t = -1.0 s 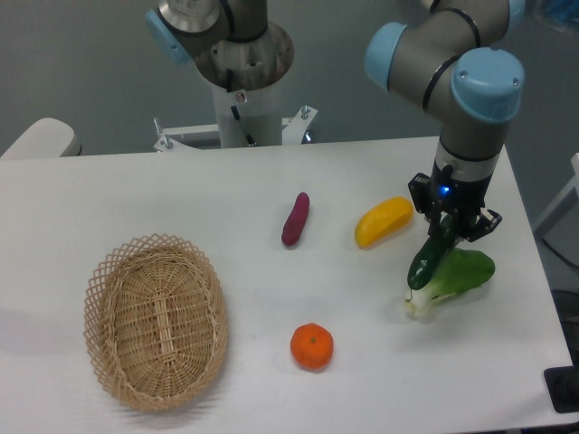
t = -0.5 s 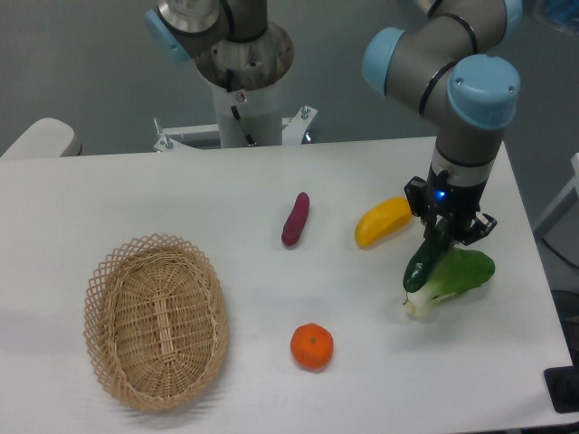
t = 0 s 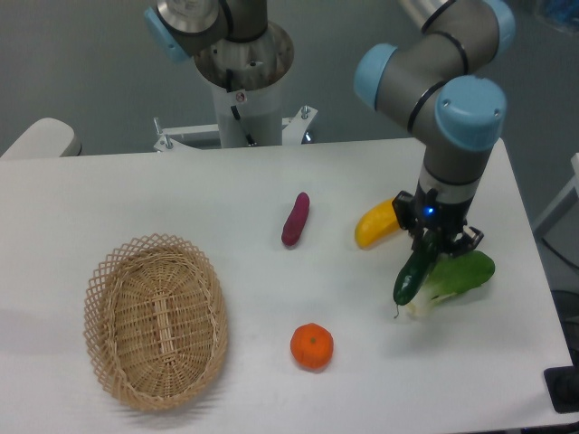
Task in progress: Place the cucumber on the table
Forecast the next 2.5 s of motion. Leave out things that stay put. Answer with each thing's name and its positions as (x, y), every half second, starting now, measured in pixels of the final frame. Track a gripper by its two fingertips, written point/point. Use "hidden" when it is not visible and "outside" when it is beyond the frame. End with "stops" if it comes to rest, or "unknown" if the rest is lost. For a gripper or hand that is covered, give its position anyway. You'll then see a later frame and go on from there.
green cucumber: (419, 266) (397, 299) (373, 307) (365, 311) stops
gripper: (434, 252)/(424, 246) (405, 286)/(395, 284) (380, 295)/(370, 294) (377, 297)/(361, 296) (409, 300)/(357, 295) (483, 283)/(423, 271)

